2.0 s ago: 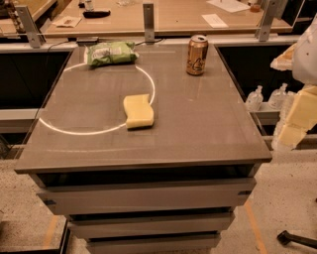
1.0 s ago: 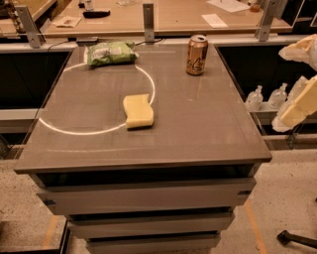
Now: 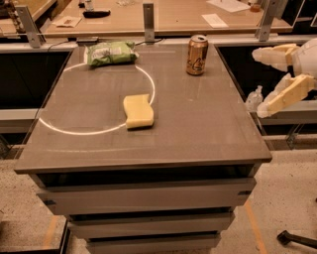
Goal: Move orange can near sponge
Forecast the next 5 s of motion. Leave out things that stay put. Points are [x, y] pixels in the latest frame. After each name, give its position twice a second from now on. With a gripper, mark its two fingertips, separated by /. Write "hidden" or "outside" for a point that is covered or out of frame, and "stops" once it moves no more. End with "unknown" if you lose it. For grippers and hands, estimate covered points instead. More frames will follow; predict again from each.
robot gripper: [261, 112]/[255, 55] [251, 105]/[253, 57] [247, 102]/[249, 55] [240, 89]/[243, 47] [238, 78]/[247, 40] [229, 75]/[245, 40] [218, 75]/[242, 43] [207, 74]/[237, 45] [192, 72]/[226, 49] [182, 70]/[214, 48] [173, 64]/[203, 44]

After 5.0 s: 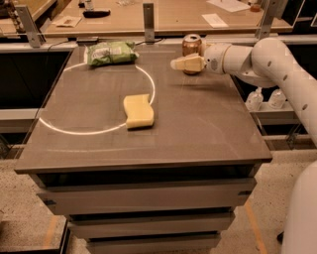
orange soda can: [192, 54] [187, 54] [188, 56] [193, 60] [197, 70] [194, 78] [193, 81] [187, 85] [181, 80] [175, 73] [168, 72]
robot gripper: [173, 64]/[203, 44] [176, 57]/[190, 44] [181, 57]/[189, 46] [187, 60]/[193, 48] [192, 71]/[195, 58] [191, 81]/[194, 66] [190, 84]/[193, 68] [185, 89]/[187, 72] [181, 85]/[182, 67] [176, 79]/[177, 59] [170, 76]/[170, 58]

